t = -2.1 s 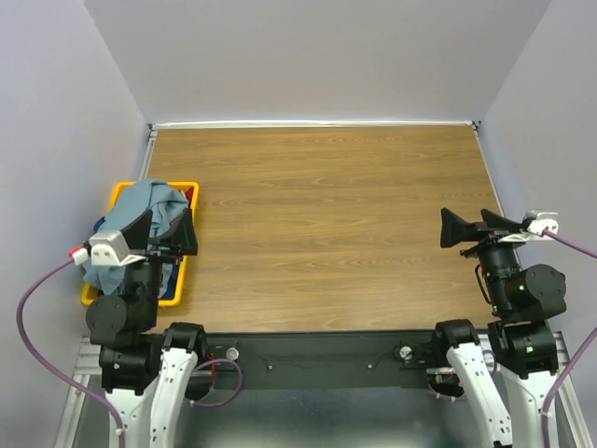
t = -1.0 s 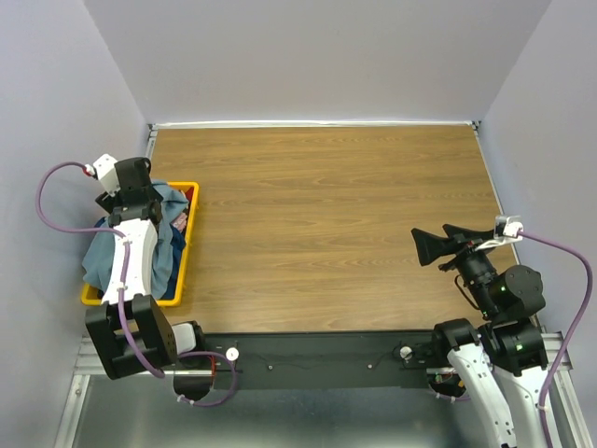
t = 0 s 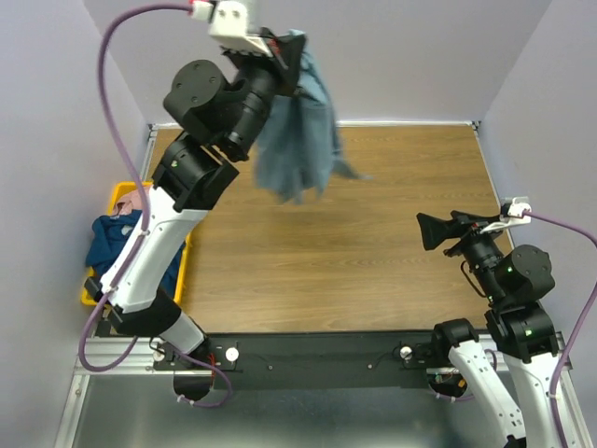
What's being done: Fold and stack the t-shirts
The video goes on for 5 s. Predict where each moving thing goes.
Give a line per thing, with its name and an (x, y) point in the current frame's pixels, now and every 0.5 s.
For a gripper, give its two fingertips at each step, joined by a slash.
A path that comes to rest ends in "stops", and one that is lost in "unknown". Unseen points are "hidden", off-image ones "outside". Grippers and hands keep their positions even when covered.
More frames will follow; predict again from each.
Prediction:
light blue t-shirt: (299, 133) (393, 186) (389, 224) (389, 223) (389, 222) (389, 222) (335, 214) (323, 213) stops
robot's left gripper: (300, 34)/(300, 34) (284, 157)/(302, 161) (242, 202)/(267, 200) (276, 241)/(299, 244) (302, 264)/(322, 273) (293, 257)/(293, 257) (235, 146)/(235, 146) (233, 145)/(233, 145) (224, 156)/(224, 156) (224, 159)/(224, 159) (228, 147)/(228, 147)
robot's right gripper: (421, 212)/(451, 210) (421, 210)/(451, 208) (378, 219)/(403, 224) (366, 226)/(390, 233) (363, 211)/(385, 219) (365, 212)/(387, 220) (387, 205)/(409, 215) (366, 236)/(387, 241) (391, 199)/(413, 207) (417, 183)/(434, 193) (421, 176)/(425, 179)

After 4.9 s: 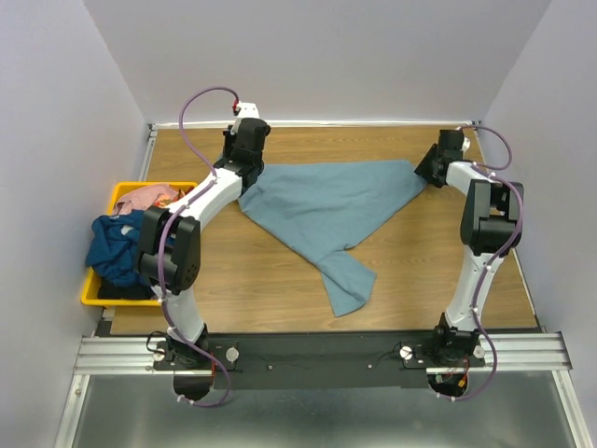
light blue t-shirt: (323, 213) (329, 211) (330, 208) (330, 208) (329, 207) (325, 203) (325, 203) (325, 203) (324, 202) (324, 201) (331, 162)
robot's left gripper: (226, 149)/(226, 149) (230, 122)/(235, 122) (260, 152)/(283, 156) (301, 269)/(314, 276) (307, 263)/(309, 264) (261, 219)/(274, 222) (243, 234)/(258, 236) (246, 228)/(257, 230) (248, 231)/(259, 234) (256, 234)/(256, 234) (204, 113)/(204, 113)
robot's right gripper: (418, 173)/(428, 180) (440, 196)/(440, 196) (439, 215)/(439, 215) (436, 219)/(436, 219) (435, 220)/(435, 220) (431, 222)/(431, 222) (428, 224)/(428, 224) (429, 224)/(429, 224) (429, 224)/(429, 224) (429, 223)/(429, 223) (454, 138)/(454, 138)

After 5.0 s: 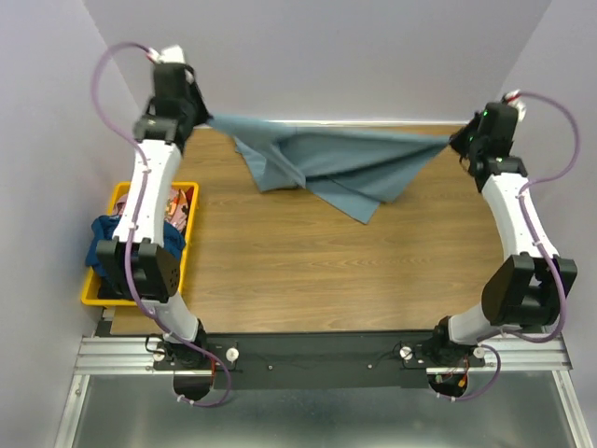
light blue t-shirt: (331, 162) (318, 111) (308, 194) (340, 226) (336, 235) (336, 236) (336, 239) (336, 242) stops
robot's left gripper: (203, 113)/(203, 113) (92, 38)/(92, 38) (29, 35)/(29, 35) (205, 81)/(205, 81) (240, 141)/(240, 141) (239, 145)/(239, 145) (235, 170)/(235, 170) (236, 190)/(236, 190) (242, 200)/(242, 200) (255, 202)/(255, 202) (262, 200)/(262, 200)
robot's right gripper: (455, 138)/(455, 138) (552, 45)/(552, 45) outside (470, 125)/(470, 125) (438, 176)/(438, 176) (444, 166)/(444, 166) (447, 174)/(447, 174) (445, 188)/(445, 188) (442, 196)/(442, 196) (432, 191)/(447, 198) (411, 178)/(430, 186)

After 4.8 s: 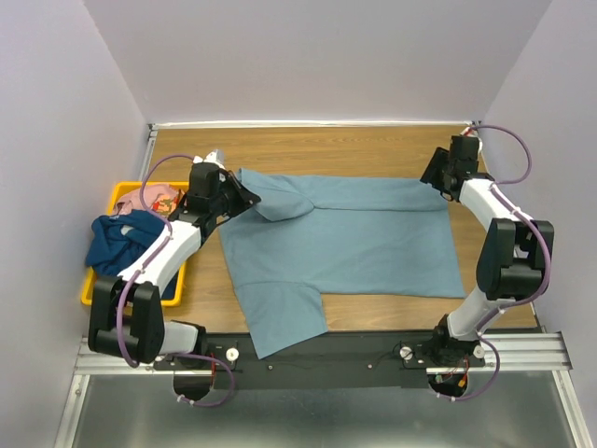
robot's left gripper: (259, 198)/(259, 198) (263, 202)/(263, 202) (267, 167)/(267, 167) (268, 170)/(268, 170) (268, 172)/(268, 172) (268, 172)/(268, 172) (267, 172)/(267, 172) (267, 172)/(267, 172) (267, 172)/(267, 172) (263, 172)/(263, 172) (255, 201)/(255, 201)
robot's right gripper: (425, 178)/(444, 187) (360, 189)/(374, 188) (299, 219)/(308, 214) (280, 215)/(287, 210) (275, 221)/(281, 216) (277, 206)/(286, 200) (269, 220)/(275, 215) (273, 222)/(278, 218) (277, 220)/(277, 220) (282, 219)/(282, 219) (291, 230)/(291, 230)

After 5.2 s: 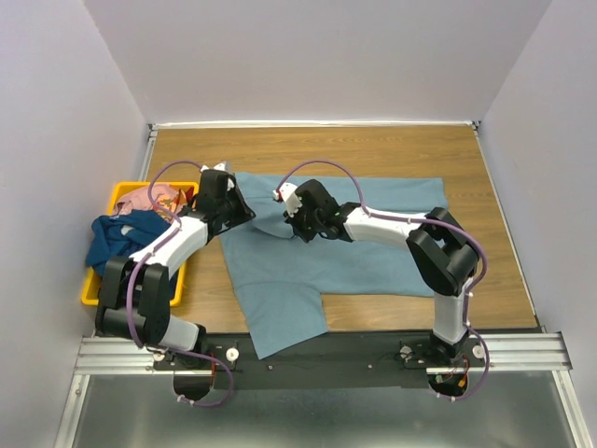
robot's left gripper: (253, 214)/(253, 214) (254, 232)/(254, 232) (253, 242)/(253, 242) (255, 244)/(255, 244) (245, 225)/(255, 221) (245, 181)/(245, 181) (236, 186)/(236, 186) (233, 177)/(233, 177) (223, 160)/(231, 157) (235, 229)/(254, 226) (234, 263)/(247, 260)
robot's right gripper: (294, 232)/(294, 232) (300, 235)/(300, 235) (306, 237)/(306, 237) (312, 237)/(312, 237) (320, 225)/(330, 214) (417, 167)/(428, 170) (430, 180)/(438, 186) (432, 167)/(439, 174) (438, 160)/(447, 168) (400, 203)/(414, 209) (403, 233)/(418, 239)

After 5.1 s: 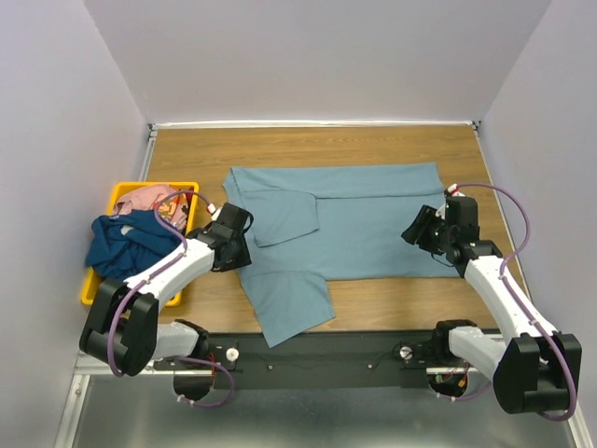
light blue t-shirt: (336, 233) (336, 233) (336, 233) (336, 233) (336, 233) (336, 233) (336, 232) (335, 225) (334, 216) (334, 207) (334, 206)
robot's left gripper: (236, 265)/(246, 263) (235, 271)/(245, 268) (243, 271)/(243, 271) (243, 270)/(243, 270) (244, 264)/(244, 264) (244, 264)/(244, 264) (244, 263)/(244, 263) (241, 250)/(241, 250) (237, 215)/(237, 215) (238, 215)/(238, 215) (239, 209)/(239, 209)
robot's right gripper: (404, 234)/(419, 240) (404, 235)/(419, 241) (405, 238)/(420, 245) (423, 244)/(443, 256) (450, 264)/(463, 278) (455, 273)/(461, 282) (458, 274)/(458, 274) (463, 243)/(463, 243) (459, 221)/(459, 221) (452, 207)/(452, 207) (449, 209)/(449, 209)

